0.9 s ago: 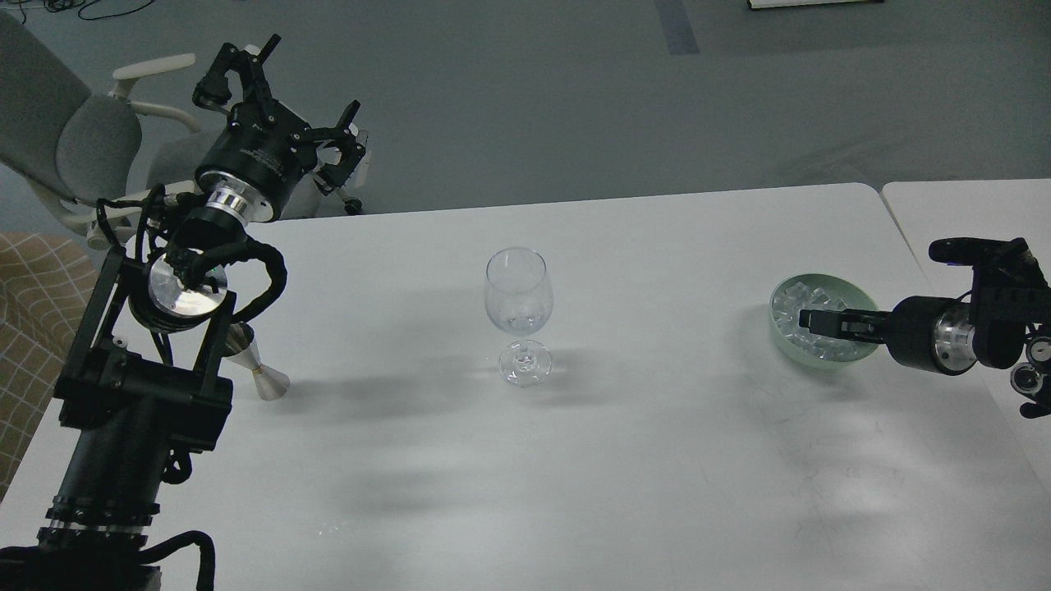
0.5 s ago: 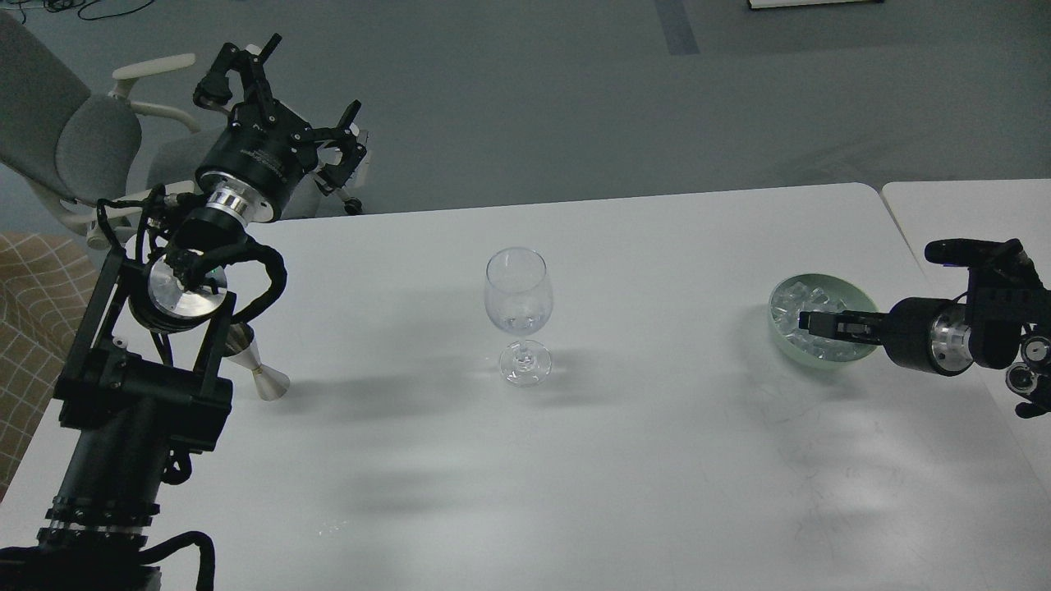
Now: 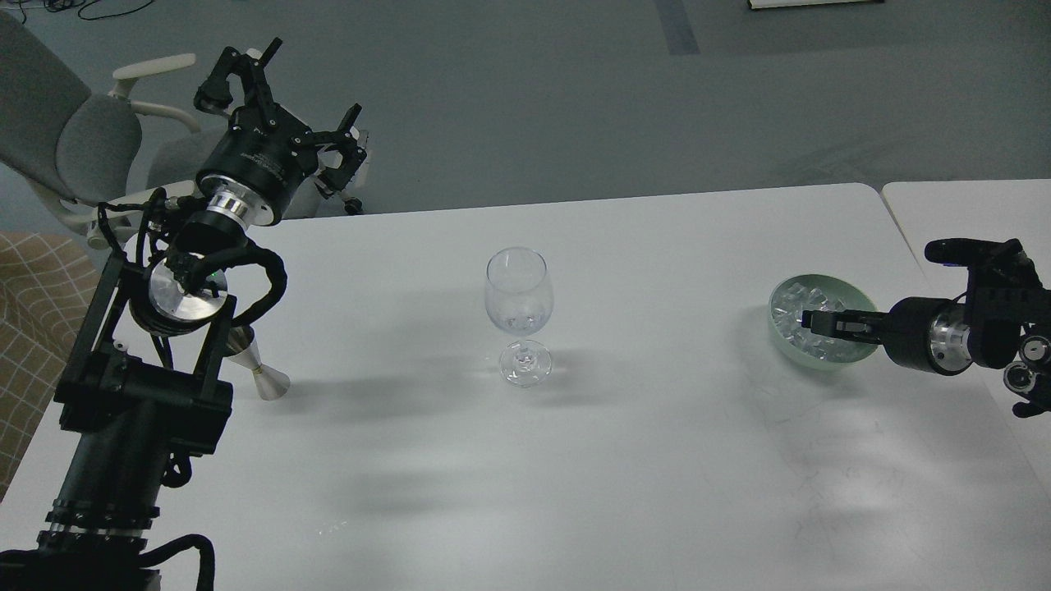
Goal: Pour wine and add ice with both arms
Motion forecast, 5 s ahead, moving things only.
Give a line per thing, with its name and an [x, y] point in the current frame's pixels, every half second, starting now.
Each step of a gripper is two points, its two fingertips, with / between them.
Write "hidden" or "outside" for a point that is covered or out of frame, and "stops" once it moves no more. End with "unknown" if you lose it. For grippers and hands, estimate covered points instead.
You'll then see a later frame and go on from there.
clear ice cube: [816, 309] [816, 309] [858, 257] [823, 150] [660, 139] [552, 187] [500, 213] [501, 247] [501, 259] [512, 295] [521, 315]
robot's right gripper: [809, 325]/[828, 327] [815, 323]/[820, 324] [863, 272]/[869, 273] [806, 150]/[812, 149] [641, 164]/[647, 162] [545, 209]/[551, 205] [497, 238]/[503, 234] [498, 265]/[506, 259] [494, 267]/[519, 251] [478, 270]/[512, 247] [489, 164]/[550, 143]

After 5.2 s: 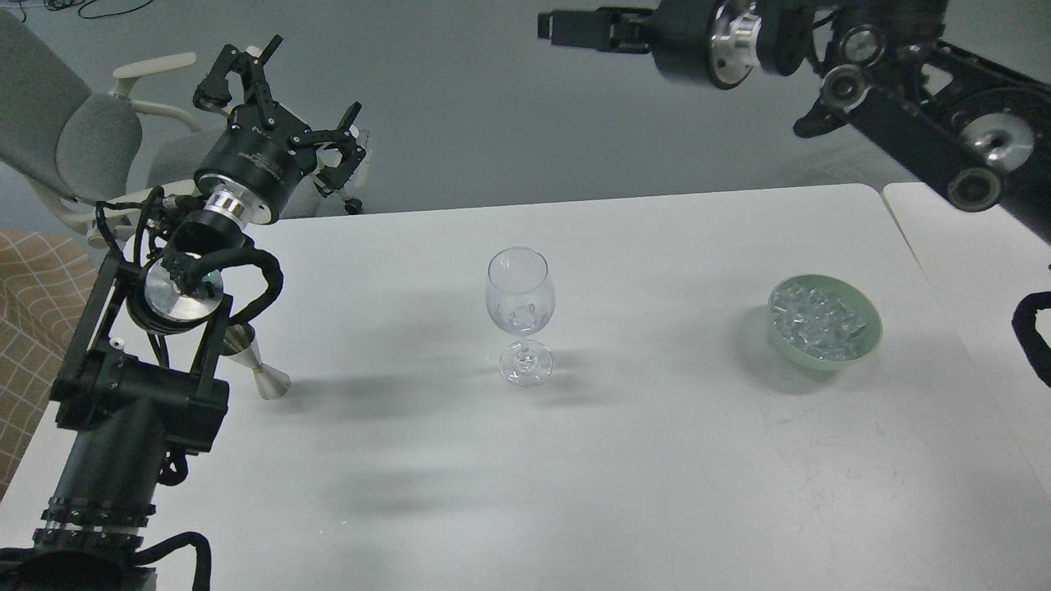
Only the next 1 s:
robot's left gripper: [276, 41]/[350, 101] [235, 49]/[311, 103] [236, 45]/[311, 98]
robot's right gripper: [555, 15]/[620, 23] outside outside

